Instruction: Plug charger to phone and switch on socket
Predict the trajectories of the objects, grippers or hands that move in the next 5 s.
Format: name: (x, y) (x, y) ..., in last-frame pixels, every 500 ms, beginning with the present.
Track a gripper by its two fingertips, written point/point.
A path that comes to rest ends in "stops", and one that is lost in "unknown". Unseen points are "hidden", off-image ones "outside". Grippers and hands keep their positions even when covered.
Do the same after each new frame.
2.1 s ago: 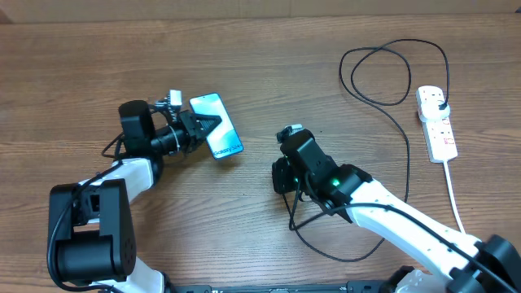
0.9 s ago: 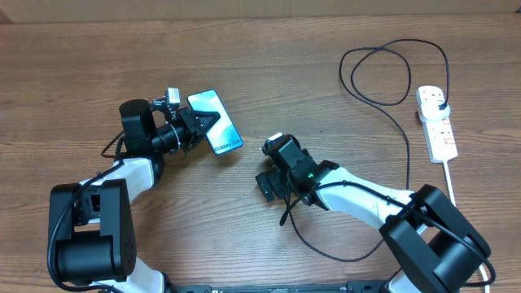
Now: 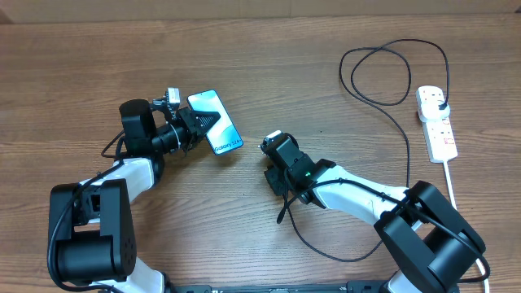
Galaxy smartphone: (215, 122) (215, 122) (215, 114) (216, 105) (226, 103) (228, 106) (228, 109) (229, 114) stops
robot's left gripper: (218, 115)/(218, 115) (218, 115)/(218, 115) (218, 111)/(218, 110) (220, 99)/(220, 98) (233, 97)/(233, 97) (232, 103)/(232, 103) (232, 102)/(232, 102) (232, 108)/(233, 108) stops
robot's right gripper: (275, 172)/(281, 168) (278, 175)/(278, 175) (259, 165)/(259, 165) (255, 160)/(255, 160) (252, 158)/(252, 158) (289, 156)/(289, 156) (282, 166)/(303, 158) (285, 163)/(313, 154) (294, 173)/(321, 163) (301, 177)/(318, 171) (300, 179)/(313, 174)

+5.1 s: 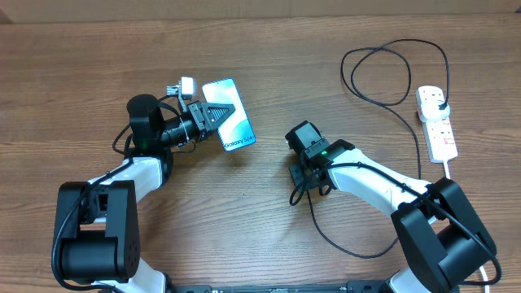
Galaxy smartphone: (229, 115) (229, 115) (229, 111) (229, 108) (229, 109) (231, 112) (232, 113) (231, 110) (231, 111) (227, 110) (187, 108)
black charger cable plug: hidden hidden hidden (248, 166) (245, 158) (243, 155) (243, 155) (243, 155) (243, 156) (239, 160) hidden
robot's left gripper: (232, 108)/(233, 108) (232, 108)/(233, 108) (232, 108)/(233, 108) (233, 103)/(233, 102) (233, 103)/(233, 103) (236, 106)/(236, 106) (236, 108)/(236, 107) (236, 105)/(236, 105) (237, 106)/(237, 106) (233, 105)/(233, 105) (184, 101)/(185, 101)
robot's right gripper: (300, 179)/(312, 174) (302, 179)/(302, 179) (270, 188)/(270, 188) (252, 181)/(252, 181) (251, 173)/(251, 173) (250, 172)/(250, 172) (250, 172)/(250, 172) (249, 172)/(249, 172) (252, 169)/(252, 169) (252, 170)/(255, 169) (224, 193)/(250, 174)

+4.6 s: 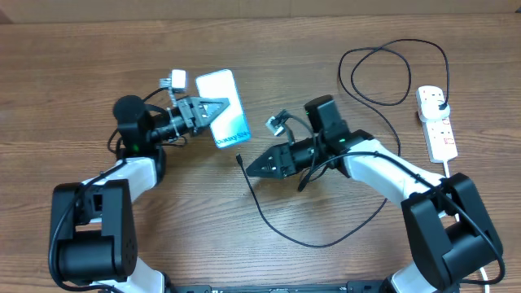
Galaxy smartphone: (223, 108) (177, 108) (177, 109) (177, 109) (178, 109) (184, 110) (194, 111) (221, 107) (242, 105) (253, 107) (262, 108)
black charger cable plug: (239, 160) hidden hidden hidden hidden hidden (261, 144) (281, 152) (290, 156) (288, 154) (286, 153)
robot's left gripper: (226, 103)/(226, 102) (181, 101)/(181, 101) (181, 102)/(181, 102) (181, 102)/(181, 102) (181, 102)/(181, 102) (182, 103)/(182, 103) (189, 105)/(189, 105) (235, 99)/(235, 99) (252, 101)/(252, 101) (257, 97)/(257, 96) (265, 102)/(266, 102)
robot's right gripper: (247, 174)/(254, 171) (223, 190)/(251, 168) (224, 167)/(254, 144) (232, 171)/(253, 154) (239, 162)/(242, 160) (240, 167)/(240, 167) (260, 144)/(260, 144) (278, 155)/(278, 155) (294, 159)/(294, 159) (294, 156)/(294, 156) (288, 158)/(288, 158)

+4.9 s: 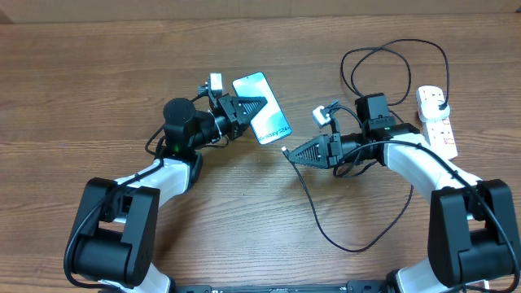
black charger cable plug: (287, 153) (282, 151) (278, 150) (277, 150) (281, 146) (280, 143) (280, 142) (279, 140) (278, 138) stops
robot's left gripper: (265, 102)/(265, 102) (266, 104)/(266, 103) (268, 104)/(268, 104) (267, 104)/(267, 104) (267, 103)/(267, 103) (265, 100)/(266, 100) (265, 99)/(265, 99) (264, 97)/(265, 97) (264, 97)/(264, 96) (263, 94)/(263, 94) (261, 92)/(262, 92)
robot's right gripper: (289, 159)/(289, 159) (287, 154)/(287, 154) (278, 156)/(278, 156) (282, 153)/(282, 153) (284, 150)/(284, 150) (283, 148)/(283, 148) (282, 146)/(282, 146) (282, 144)/(282, 144) (282, 142)/(282, 142) (281, 138)/(281, 138) (281, 136)/(281, 136)

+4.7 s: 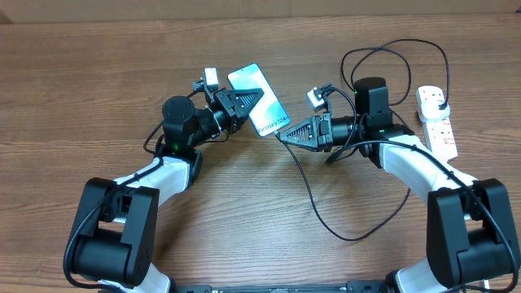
robot's left gripper: (263, 94)/(263, 94) (261, 92)/(261, 91) (253, 89)/(253, 88) (259, 91)/(259, 91) stops

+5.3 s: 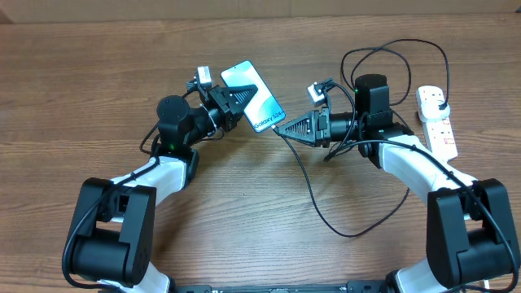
Galaxy smartphone: (253, 96) (249, 95) stops
robot's left gripper: (256, 90)/(256, 89) (255, 89)/(255, 88) (254, 88)/(254, 88) (246, 85)/(246, 85) (246, 85)/(247, 85) stops

